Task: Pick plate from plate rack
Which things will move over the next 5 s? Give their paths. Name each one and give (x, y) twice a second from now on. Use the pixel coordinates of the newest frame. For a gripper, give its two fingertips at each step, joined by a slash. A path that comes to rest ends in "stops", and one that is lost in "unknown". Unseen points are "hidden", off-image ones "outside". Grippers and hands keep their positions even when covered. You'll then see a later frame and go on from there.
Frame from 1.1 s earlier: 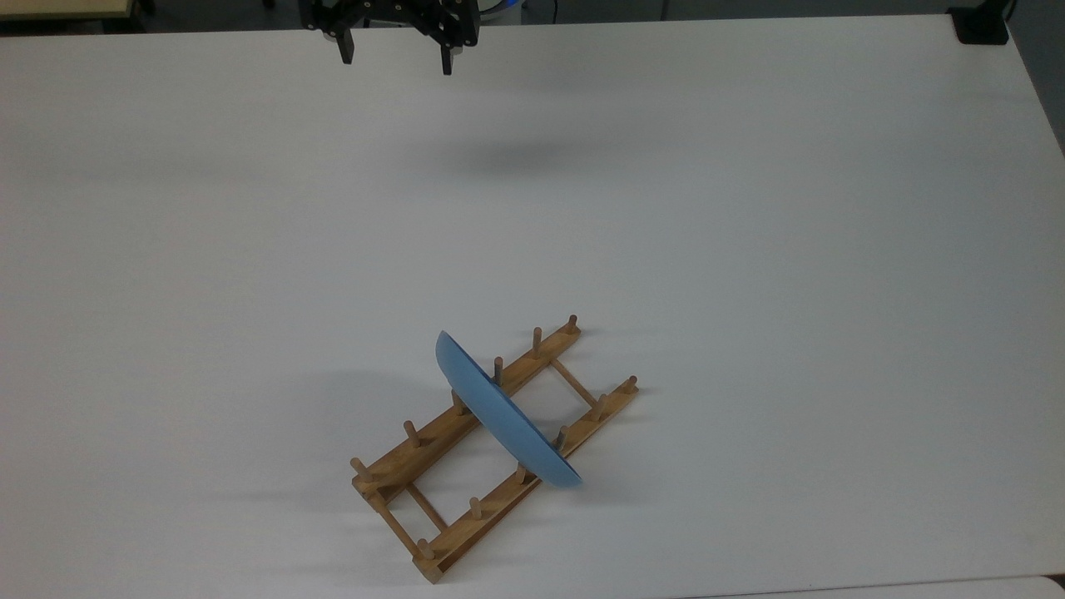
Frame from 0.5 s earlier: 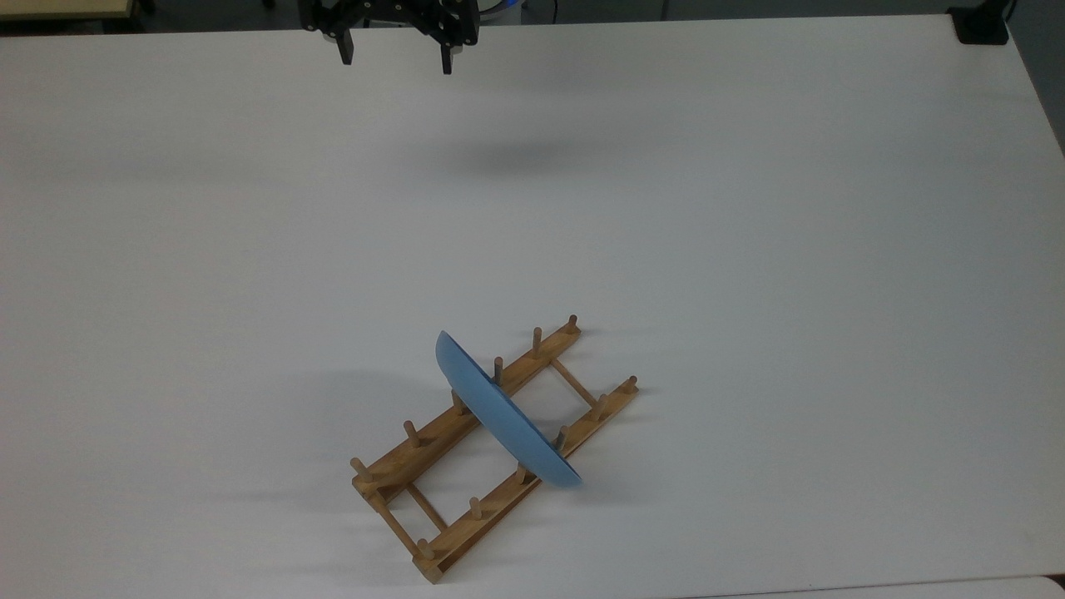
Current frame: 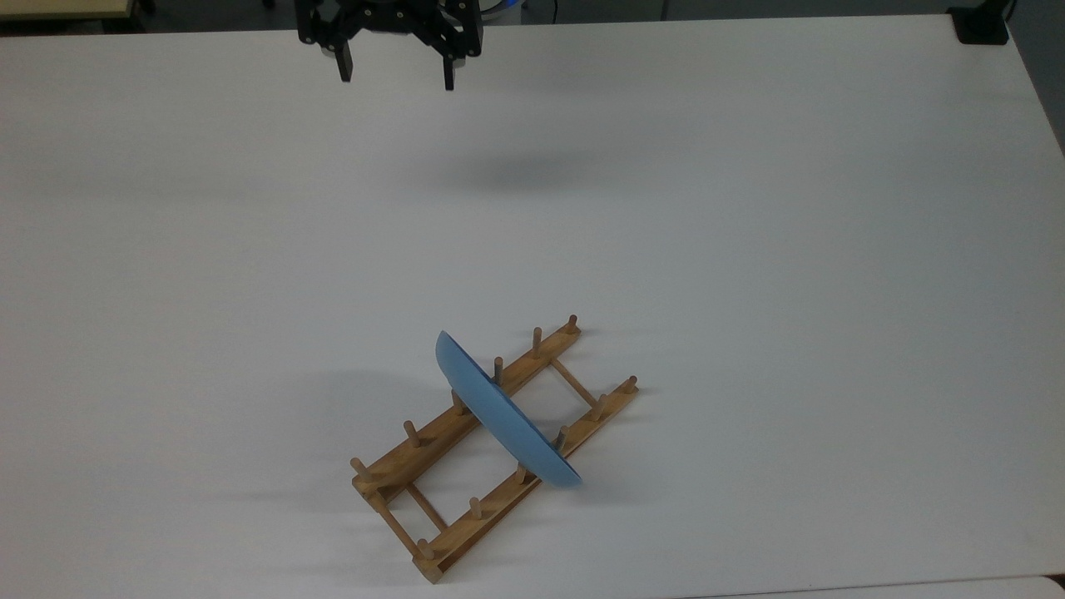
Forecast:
blue plate: (508, 409) (508, 409) (508, 409) (508, 409) (508, 410) (510, 410) (502, 395) (496, 370) (505, 299) (505, 170) (501, 152)
gripper: (353, 76)/(447, 84) (371, 173)/(470, 180) (401, 282)/(476, 301) (420, 331)/(466, 343) (431, 348)/(452, 353) (437, 350)/(444, 352) (424, 334)/(431, 336) (380, 298)/(387, 301) (415, 265)/(422, 265) (421, 178)/(427, 175) (425, 177)/(430, 174)

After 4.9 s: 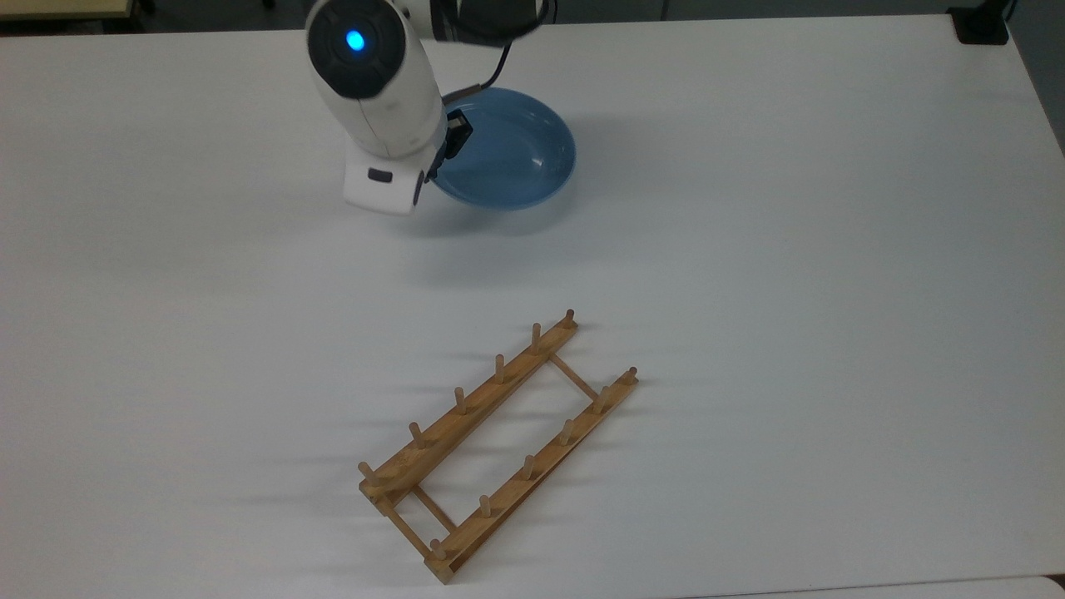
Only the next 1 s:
gripper: (428, 173)/(432, 170) (435, 196)/(442, 191) (412, 204)/(460, 181)

